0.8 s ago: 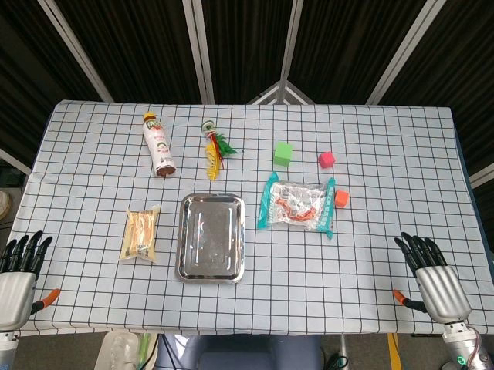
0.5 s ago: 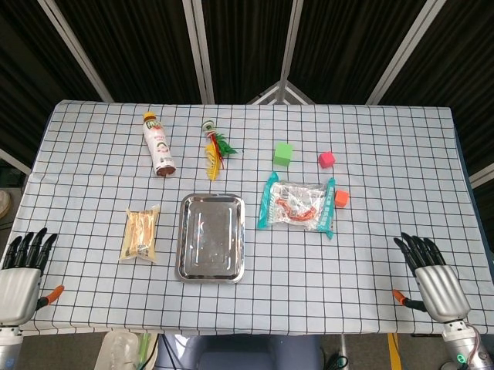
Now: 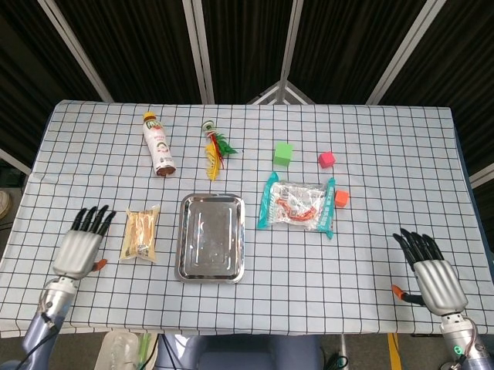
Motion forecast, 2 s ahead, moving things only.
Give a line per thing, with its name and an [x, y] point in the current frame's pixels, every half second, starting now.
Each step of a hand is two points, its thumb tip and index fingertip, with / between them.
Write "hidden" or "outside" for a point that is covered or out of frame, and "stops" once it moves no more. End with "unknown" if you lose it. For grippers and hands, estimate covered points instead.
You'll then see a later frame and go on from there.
packaged bread snack: [140, 234] [137, 235] [149, 238] [187, 236] [198, 235]
left robot hand: [106, 261]/[115, 212] [130, 255]/[144, 212] [140, 251]/[151, 216] [174, 246]/[189, 208] [162, 259]/[177, 215]

